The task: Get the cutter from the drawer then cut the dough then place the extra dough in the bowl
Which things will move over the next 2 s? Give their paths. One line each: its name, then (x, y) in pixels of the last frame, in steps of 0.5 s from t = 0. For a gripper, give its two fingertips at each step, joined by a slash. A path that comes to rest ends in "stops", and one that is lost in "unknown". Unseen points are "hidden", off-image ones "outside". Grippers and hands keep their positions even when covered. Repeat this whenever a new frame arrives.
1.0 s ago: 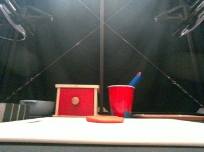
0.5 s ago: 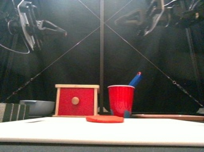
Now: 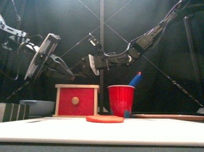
left gripper: (74, 77)/(71, 80) (77, 86)/(72, 93) (79, 94)/(74, 101) (79, 99)/(74, 106) (78, 100)/(71, 107)
right gripper: (70, 69)/(71, 72) (70, 82)/(72, 84) (69, 82)/(71, 85) stops

